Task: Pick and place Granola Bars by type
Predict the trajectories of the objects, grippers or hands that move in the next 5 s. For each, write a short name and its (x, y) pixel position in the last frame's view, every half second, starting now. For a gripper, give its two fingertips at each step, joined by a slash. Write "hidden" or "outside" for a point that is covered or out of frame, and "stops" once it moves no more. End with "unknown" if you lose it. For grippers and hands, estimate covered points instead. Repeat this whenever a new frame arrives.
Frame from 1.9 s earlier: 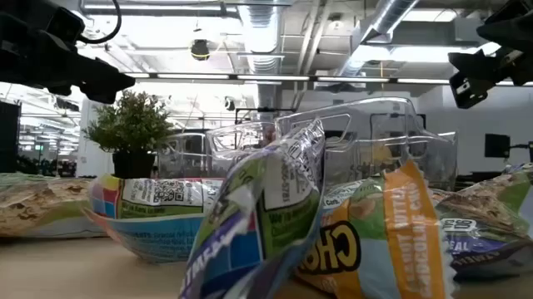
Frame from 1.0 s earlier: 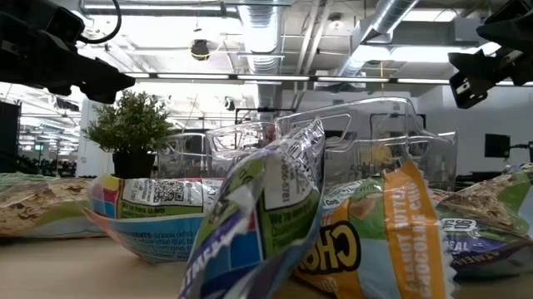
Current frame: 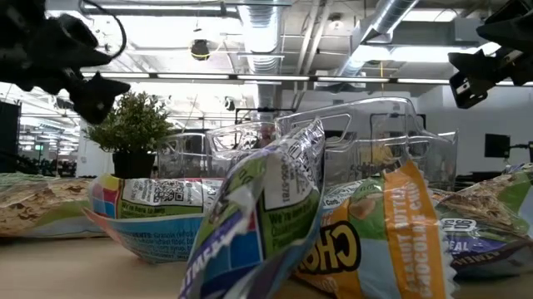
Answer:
robot's left gripper: (128, 87)/(110, 63) (118, 86)/(106, 52) (136, 74)/(123, 50) (175, 61)/(166, 47) (177, 77)/(158, 69) (11, 112)/outside outside outside outside outside outside

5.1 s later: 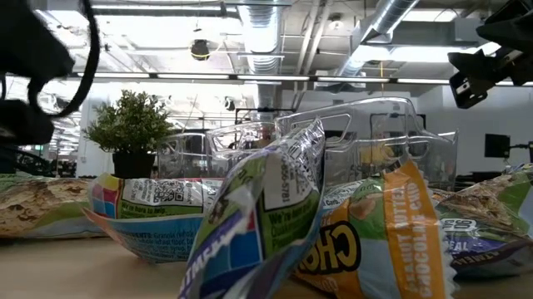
purple oatmeal raisin granola bar: hidden (65, 81) (177, 30) hidden (273, 40) (262, 62) (247, 80) (241, 88) (228, 109) (217, 125) (218, 140)
robot's left gripper: outside (72, 94)/(63, 87) outside outside (284, 16)/(285, 11) (267, 61)/(269, 58) (247, 77)/(249, 74) (248, 80)/(249, 78) (236, 109)/(238, 109) (223, 127)/(224, 127) (230, 151)/(232, 150)

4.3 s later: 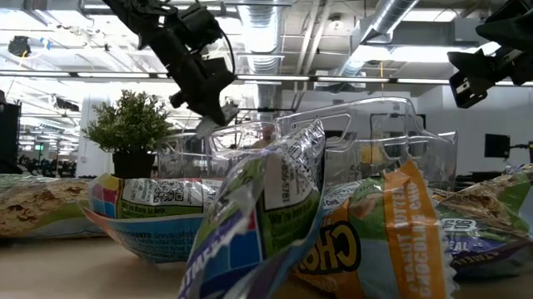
purple oatmeal raisin granola bar: (217, 120) (218, 134) (219, 148) (220, 163) (220, 168) hidden hidden hidden hidden hidden hidden
robot's left gripper: (221, 123)/(223, 123) (224, 143)/(226, 143) (236, 154)/(238, 154) (235, 156)/(237, 155) (234, 156)/(239, 154) (238, 152)/(243, 150) (251, 105)/(256, 101) (273, 52)/(276, 44) (288, 30)/(289, 18) outside outside

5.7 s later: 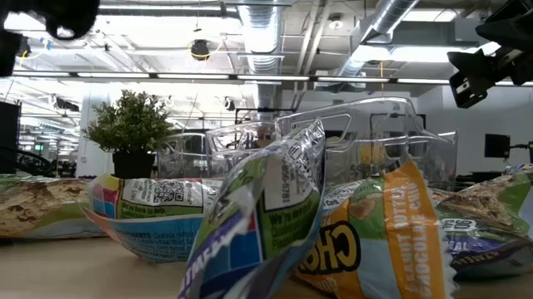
green and orange granola bar: (43, 206) (43, 206) (43, 206) (43, 206) (43, 206) (42, 206) (104, 154) hidden hidden hidden hidden
red and green granola bar: (29, 209) (29, 209) (29, 209) (29, 209) (28, 211) (28, 212) (77, 224) (80, 223) (84, 221) stops
red and blue granola bar with QR code: (179, 218) (179, 218) (179, 218) (179, 218) (179, 218) (179, 218) (185, 219) (190, 221) (196, 223) (202, 224) (202, 224)
purple oatmeal raisin granola bar: (260, 221) (260, 221) (260, 221) (260, 221) (260, 221) (260, 221) (266, 220) (278, 221) (291, 223) (304, 224) (304, 224)
orange peanut butter granola bar: (372, 238) (372, 238) (372, 238) (372, 238) (372, 238) (372, 238) (388, 238) (399, 238) (410, 238) (421, 238) (421, 238)
robot's left gripper: outside outside (41, 190)/(80, 156) (33, 207)/(86, 181) (15, 240)/(58, 229) (23, 235)/(34, 232) (165, 171)/(171, 163) (334, 33)/(340, 20) outside outside (338, 59)/(341, 56)

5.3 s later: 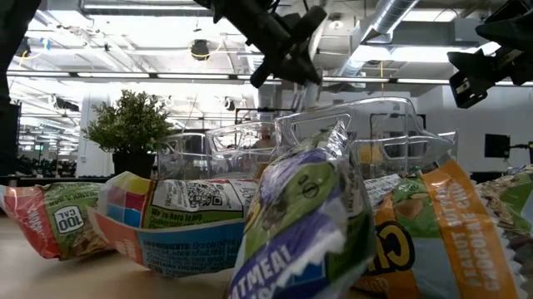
green and orange granola bar: (311, 66) (298, 96) (282, 130) (269, 152) (264, 163) (264, 167) (264, 169) hidden hidden hidden hidden
robot's left gripper: (315, 85)/(318, 82) (301, 101)/(304, 99) (290, 125)/(293, 124) (289, 139)/(292, 137) (293, 154)/(296, 153) (292, 155)/(298, 152) (302, 140)/(311, 135) (325, 67)/(333, 57) (321, 28)/(326, 10) (210, 9)/outside (179, 28)/(180, 4)

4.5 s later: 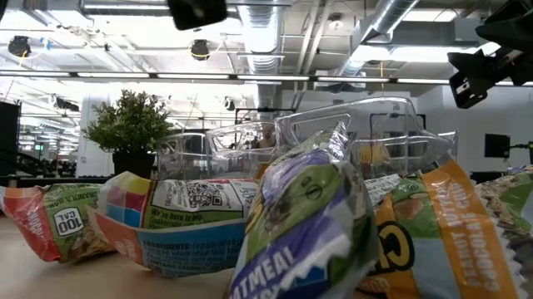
red and green granola bar: (87, 219) (87, 219) (87, 219) (87, 219) (89, 218) (91, 217) (103, 208) (147, 161) (231, 47) hidden hidden
robot's left gripper: (210, 9)/outside (179, 28)/(180, 4) (172, 43)/(188, 21) (176, 127)/(197, 110) (171, 157)/(206, 136) (151, 228)/(178, 227) (153, 235)/(168, 238) (194, 178)/(199, 175) (256, 35)/(260, 29) outside outside

